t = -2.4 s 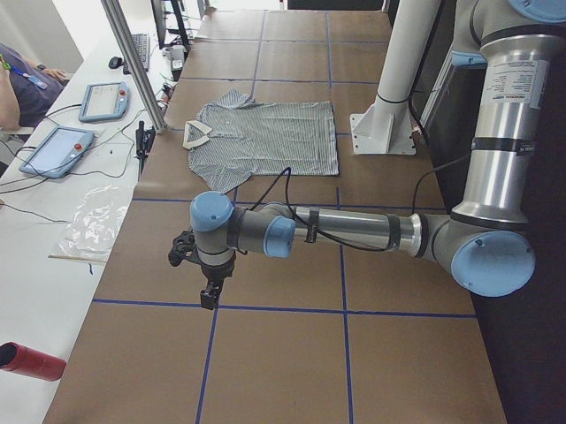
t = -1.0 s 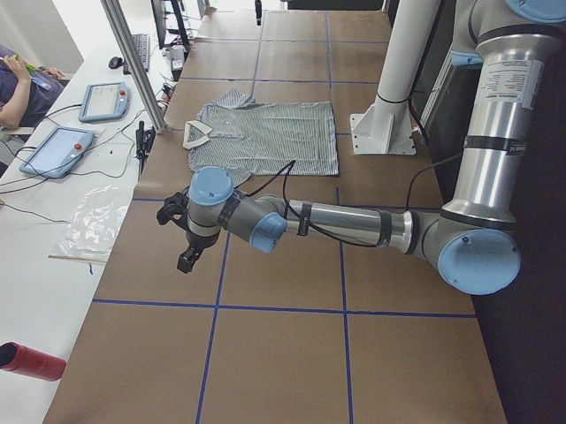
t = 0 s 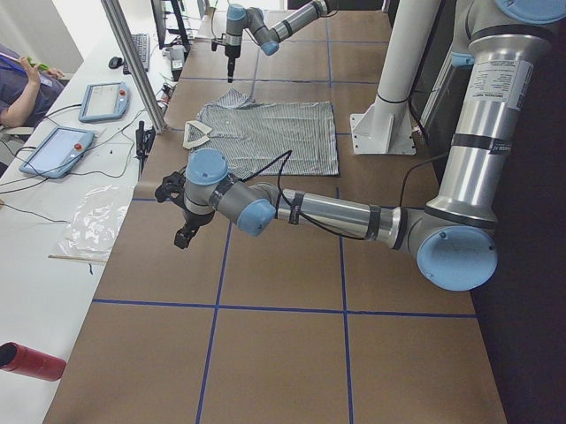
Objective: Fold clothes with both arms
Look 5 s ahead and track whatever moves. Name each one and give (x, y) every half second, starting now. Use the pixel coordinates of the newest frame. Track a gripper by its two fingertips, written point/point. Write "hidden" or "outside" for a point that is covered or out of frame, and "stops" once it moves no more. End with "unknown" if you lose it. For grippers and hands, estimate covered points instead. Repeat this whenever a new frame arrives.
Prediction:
robot's left gripper: (185, 244)/(204, 222) (185, 243)/(203, 220) (185, 244)/(203, 220) (185, 243)/(202, 220) (184, 243)/(202, 220) (185, 245)/(203, 221) (186, 247)/(203, 223) (185, 246)/(202, 222) (182, 240)/(199, 217) (178, 233)/(195, 210) (176, 231)/(193, 208)
robot's right gripper: (231, 84)/(232, 77) (232, 92)/(233, 84) (234, 97)/(234, 88) (233, 97)/(233, 92) (230, 94)/(230, 94) (226, 98)/(226, 98) (228, 119)/(228, 117) (222, 118)/(221, 108) (221, 102)/(222, 93) (231, 104)/(232, 95) (236, 111)/(237, 101)

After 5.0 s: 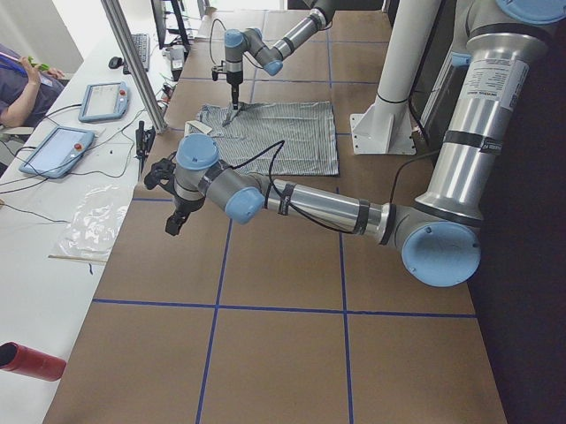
robot's left gripper: (176, 231)/(193, 208) (175, 231)/(193, 208) (174, 229)/(192, 206) (173, 229)/(191, 206) (172, 227)/(190, 204) (171, 224)/(189, 201) (170, 223)/(188, 200) (170, 223)/(188, 200) (170, 223)/(187, 199) (171, 220)/(186, 196) (183, 197)/(191, 176)
robot's right gripper: (237, 111)/(237, 102) (239, 119)/(238, 109) (253, 128)/(251, 119) (246, 120)/(244, 111) (237, 117)/(234, 106) (235, 115)/(233, 110) (235, 114)/(235, 113) (245, 114)/(245, 114) (251, 114)/(250, 113) (255, 115)/(250, 107) (247, 93)/(244, 81)

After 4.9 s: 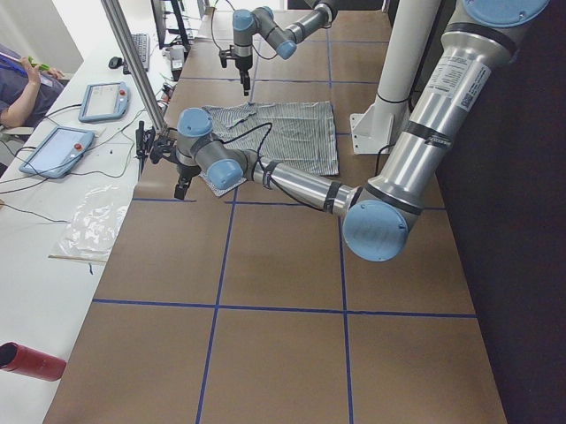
robot's left gripper: (180, 199)/(190, 177) (193, 195)/(198, 175) (206, 194)/(209, 176) (209, 195)/(212, 178) (215, 199)/(218, 183) (216, 198)/(218, 185) (218, 186)/(218, 186) (228, 157)/(228, 156) (227, 151)/(227, 151) (224, 143)/(223, 142) (223, 143)/(221, 131)
robot's right gripper: (248, 100)/(245, 90) (246, 78)/(245, 66) (246, 75)/(246, 63) (245, 75)/(246, 64) stops

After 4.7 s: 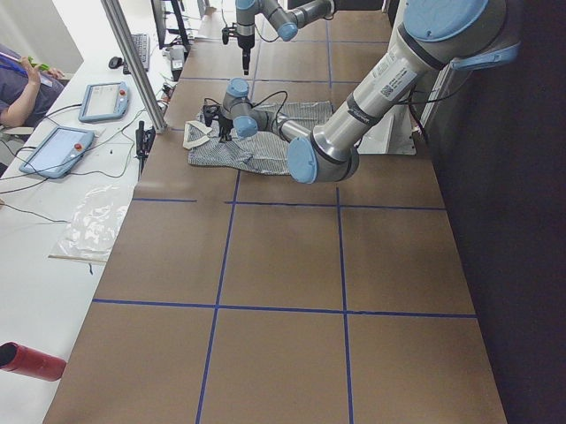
robot's left gripper: (223, 143)/(222, 138) (225, 145)/(223, 129) (242, 154)/(244, 136) (252, 154)/(255, 136) (253, 154)/(255, 136) (253, 152)/(256, 134) (254, 151)/(256, 133) (254, 151)/(256, 133) (254, 152)/(256, 134) (288, 168)/(284, 150) (330, 177)/(321, 161)
robot's right gripper: (248, 77)/(248, 66) (248, 81)/(249, 71) (271, 89)/(274, 81) (312, 102)/(316, 94) (323, 109)/(326, 99) (325, 110)/(328, 101) (328, 110)/(330, 105) (330, 107)/(330, 105) (328, 105)/(328, 105) (323, 103)/(324, 103) (323, 101)/(323, 101)

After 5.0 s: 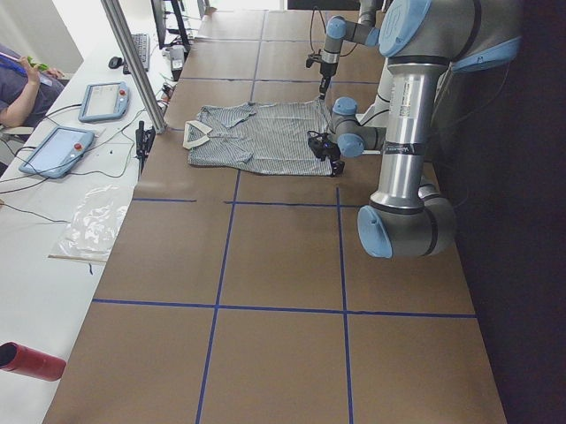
striped polo shirt: (263, 138) (263, 138) (263, 138) (263, 137) (262, 135) (267, 132) (279, 130) (281, 131) (274, 132) (265, 133) (258, 134)
robot's left gripper: (331, 177)/(322, 162) (341, 178)/(332, 165) (341, 179)/(333, 168) (338, 177)/(334, 172) (335, 165)/(335, 165) (340, 148)/(340, 148) (355, 132)/(355, 132) (349, 130)/(348, 130) (301, 135)/(301, 134) (269, 145)/(268, 144) (242, 154)/(242, 154)
robot's right gripper: (323, 101)/(323, 101) (322, 102)/(322, 102) (322, 102)/(322, 101) (322, 101)/(322, 101) (320, 99)/(321, 99) (329, 89)/(329, 89) (347, 80)/(347, 80) (332, 77)/(332, 77) (287, 83)/(287, 83) (252, 87)/(253, 87) (235, 90)/(235, 89)

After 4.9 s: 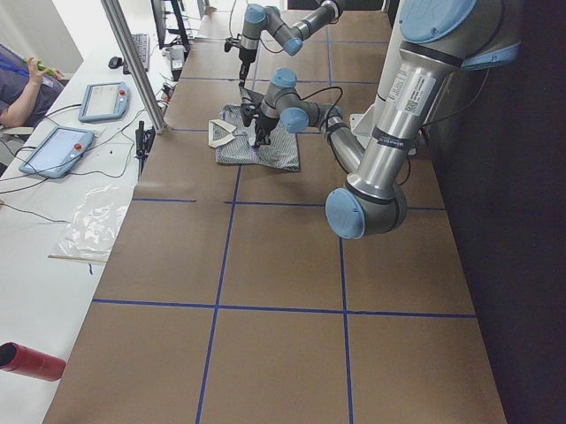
robot's left gripper: (248, 151)/(248, 150) (230, 162)/(230, 161) (225, 159)/(225, 159) (225, 157)/(224, 156) (227, 162)/(224, 148) (237, 151)/(233, 132) (238, 148)/(235, 130) stops
robot's right gripper: (238, 89)/(238, 89) (232, 90)/(232, 90) (230, 92)/(230, 91) (230, 92)/(230, 92) (229, 95)/(233, 88) (255, 98)/(260, 90) (272, 103)/(276, 95) (276, 106)/(279, 98) (278, 106)/(280, 101) (281, 103)/(281, 103) (298, 99)/(298, 99)

